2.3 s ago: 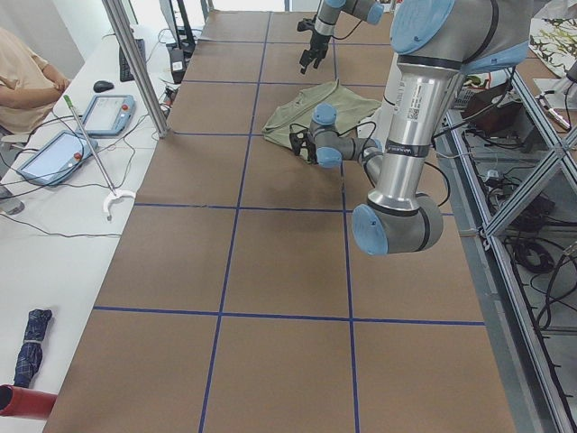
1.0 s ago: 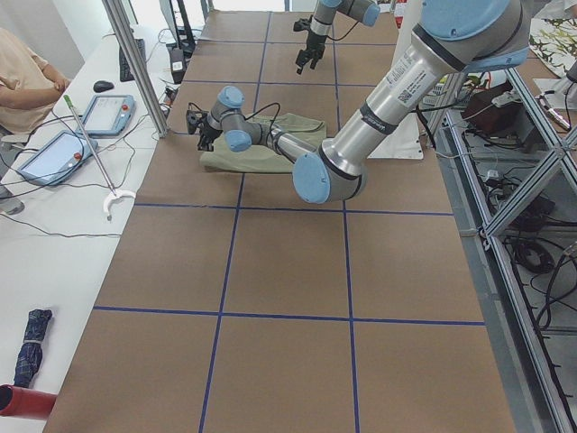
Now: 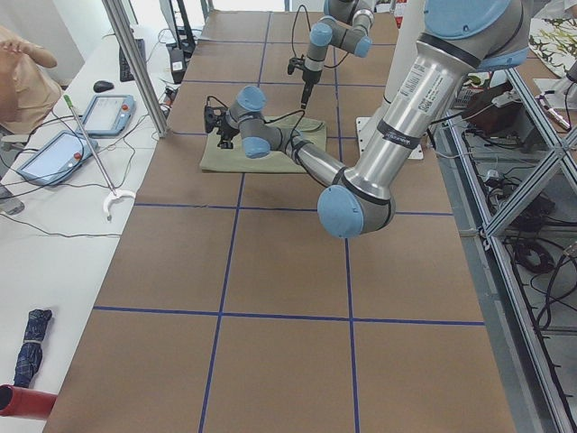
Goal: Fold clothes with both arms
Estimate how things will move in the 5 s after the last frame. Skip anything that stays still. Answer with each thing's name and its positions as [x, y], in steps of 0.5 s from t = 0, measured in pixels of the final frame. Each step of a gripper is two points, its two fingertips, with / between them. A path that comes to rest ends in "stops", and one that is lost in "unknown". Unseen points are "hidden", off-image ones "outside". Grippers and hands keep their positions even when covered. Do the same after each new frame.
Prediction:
robot's right gripper: [303, 109]/[307, 98] [305, 122]/[304, 108] [307, 128]/[303, 114] [311, 131]/[307, 117] [313, 132]/[309, 118] [312, 128]/[308, 114] [314, 112]/[309, 99] [315, 104]/[310, 91] [302, 118]/[297, 103] [285, 127]/[281, 112] [281, 126]/[277, 110]

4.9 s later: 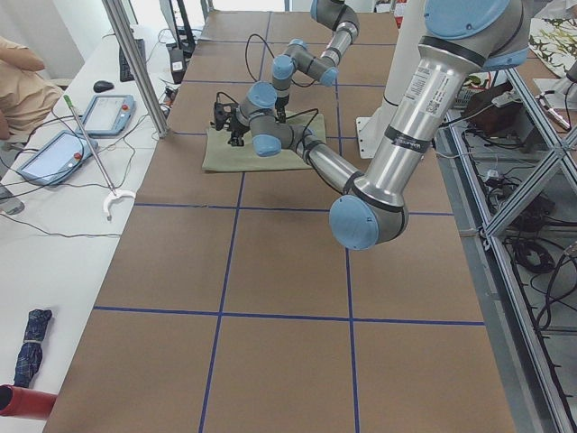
robot's right gripper: [281, 126]/[277, 110] [281, 124]/[277, 108] [279, 107]/[275, 93] [274, 109]/[271, 94] [285, 116]/[290, 105] [302, 116]/[312, 108] [304, 117]/[316, 110] [303, 120]/[314, 114] [304, 121]/[315, 114] stops

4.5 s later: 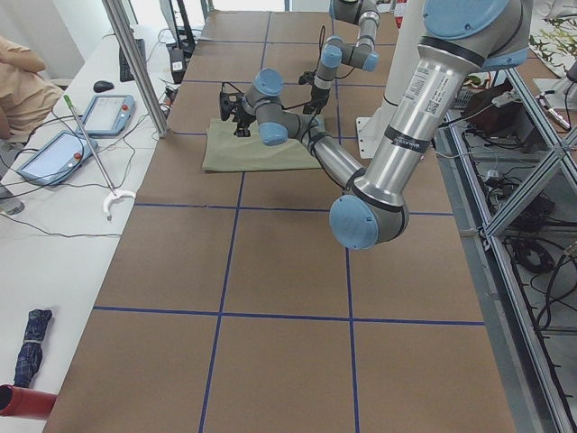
olive green shirt: [266, 143] [266, 143] [266, 143] [267, 143] [267, 142] [270, 142] [273, 141] stops
robot's left gripper: [236, 135]/[234, 123] [236, 135]/[234, 123] [236, 134]/[235, 122] [238, 133]/[237, 120] [238, 133]/[237, 121] [239, 133]/[238, 121] [269, 134]/[265, 122] [321, 154]/[316, 145] [341, 163]/[335, 154] stops
robot's right gripper: [307, 122]/[317, 115] [308, 123]/[318, 116] [310, 123]/[317, 118] [313, 123]/[317, 120] [315, 121]/[316, 120] [315, 118]/[316, 118] [321, 114]/[322, 113] [326, 113]/[327, 113] stops

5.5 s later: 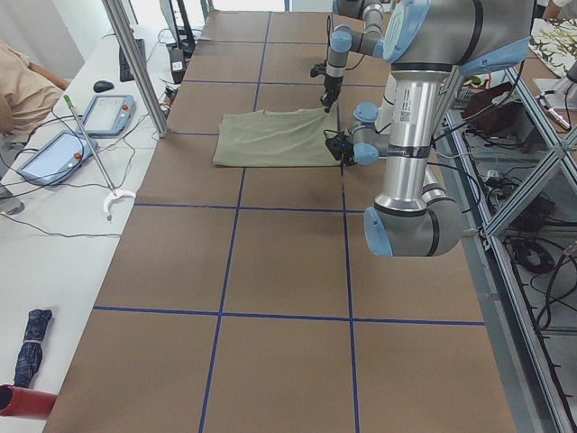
robot's left gripper: [341, 166]/[337, 160] [337, 160]/[336, 159] [338, 140]/[338, 139] [341, 116]/[341, 115] [306, 107]/[306, 106] [272, 122]/[272, 121] [257, 132]/[256, 131] [229, 153]/[226, 143] [211, 164]/[210, 150] [200, 172]/[203, 156] [173, 205]/[188, 184]
robot's right gripper: [327, 113]/[328, 113] [327, 113]/[328, 113] [333, 109]/[334, 108] [332, 93]/[332, 93] [296, 89]/[297, 89] [271, 96]/[272, 95] [260, 103]/[261, 103] [242, 105]/[248, 102] [229, 89]/[240, 84] [231, 57]/[239, 52] [240, 25]/[244, 20]

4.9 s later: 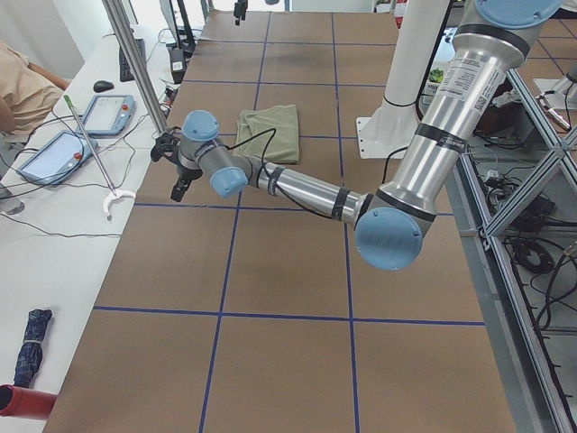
robot's left gripper: [178, 200]/[191, 178] [158, 237]/[179, 215] [172, 255]/[191, 230] [193, 271]/[209, 244] [195, 274]/[211, 246] [195, 275]/[211, 248] [196, 276]/[212, 249] [194, 287]/[209, 258] stops
robot's right gripper: [238, 28]/[243, 23] [248, 10]/[251, 4] [254, 10]/[256, 4] [255, 15]/[257, 8] [257, 18]/[258, 10] [260, 22]/[260, 15] stops

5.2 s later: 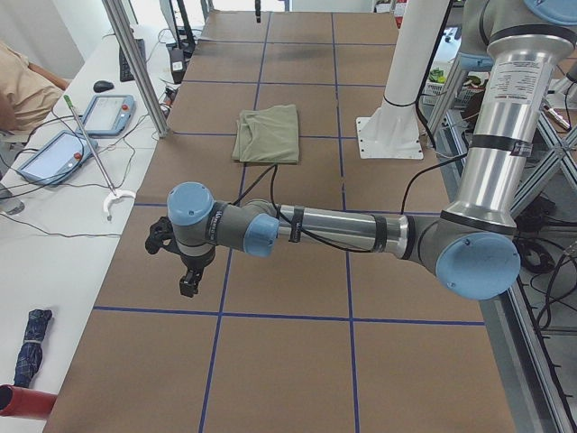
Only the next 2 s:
robot's left gripper: [194, 291]/[208, 261] [197, 294]/[210, 264] [207, 296]/[218, 265] [214, 301]/[223, 269] [214, 301]/[223, 269]

